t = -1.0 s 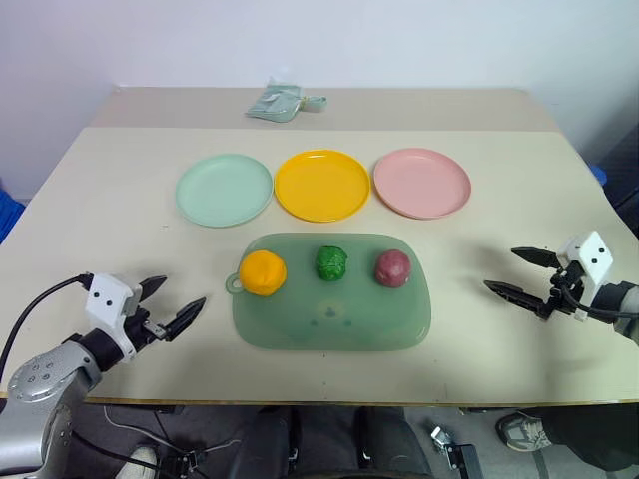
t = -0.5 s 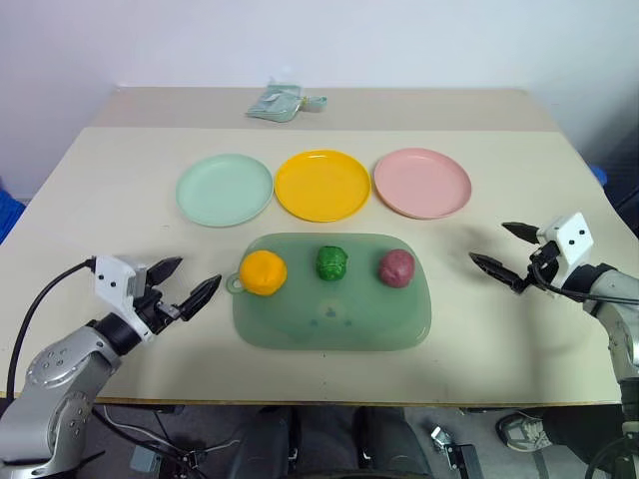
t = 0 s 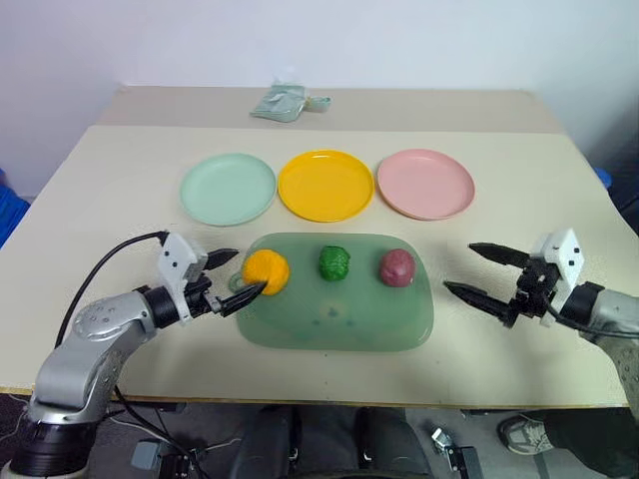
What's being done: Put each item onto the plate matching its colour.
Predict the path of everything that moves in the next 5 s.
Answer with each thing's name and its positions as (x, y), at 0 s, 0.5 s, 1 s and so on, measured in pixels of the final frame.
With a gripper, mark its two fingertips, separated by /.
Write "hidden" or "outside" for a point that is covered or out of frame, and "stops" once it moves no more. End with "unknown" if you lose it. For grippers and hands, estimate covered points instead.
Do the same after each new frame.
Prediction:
orange toy pumpkin: (266, 271) (272, 264) (290, 163) (316, 182) (320, 187) (321, 186) (322, 186) (319, 186) (312, 187) stops
green toy cabbage: (334, 263) (336, 263) (343, 262) (337, 262) (328, 255) (279, 224) (229, 192) (215, 186) (208, 187) stops
purple-red toy onion: (396, 268) (401, 270) (408, 272) (402, 269) (404, 270) (405, 270) (406, 270) (402, 270) (399, 248) (420, 202) (425, 192)
left gripper: (240, 250)/(268, 282) (261, 249)/(283, 276) (279, 153)/(308, 167) (312, 178)/(339, 193) (316, 232)/(331, 269) (267, 208)/(290, 229) (217, 183)/(248, 190) (255, 195)/(286, 222) (298, 241)/(321, 282) (306, 254)/(332, 294) (209, 243)/(248, 268)
right gripper: (467, 245)/(442, 282) (457, 250)/(430, 286) (452, 230)/(422, 264) (447, 233)/(416, 267) (448, 243)/(420, 279) (439, 240)/(412, 277) (431, 238)/(404, 276) (418, 246)/(390, 282) (410, 233)/(387, 256) (426, 191)/(405, 204) (469, 211)/(439, 233)

